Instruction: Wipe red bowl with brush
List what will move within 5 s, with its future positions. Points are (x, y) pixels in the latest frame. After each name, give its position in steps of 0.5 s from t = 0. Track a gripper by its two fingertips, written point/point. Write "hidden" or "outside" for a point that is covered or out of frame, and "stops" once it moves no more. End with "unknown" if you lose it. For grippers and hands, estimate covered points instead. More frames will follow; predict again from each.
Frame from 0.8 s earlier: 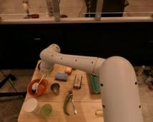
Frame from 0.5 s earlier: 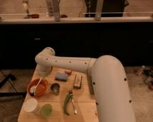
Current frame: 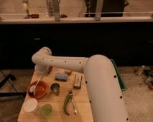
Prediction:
red bowl: (38, 90) (38, 90) (38, 90) (38, 90) (37, 90) (37, 90) (39, 90) (41, 90) (38, 91) (36, 92) (38, 92)
white dish brush: (35, 87) (39, 83) (42, 84) (39, 85) (34, 85) (38, 85) (45, 85) (40, 86) (33, 86) (37, 86) (42, 86)
robot's right gripper: (40, 78)/(39, 78) (44, 75)/(43, 75) (47, 76)/(46, 75) (44, 76)/(43, 76) (35, 77)/(34, 77) (42, 76)/(41, 75) (51, 76)/(50, 76) (45, 77)/(45, 77) (35, 77)/(34, 77) (41, 77)/(40, 77) (50, 78)/(49, 77)

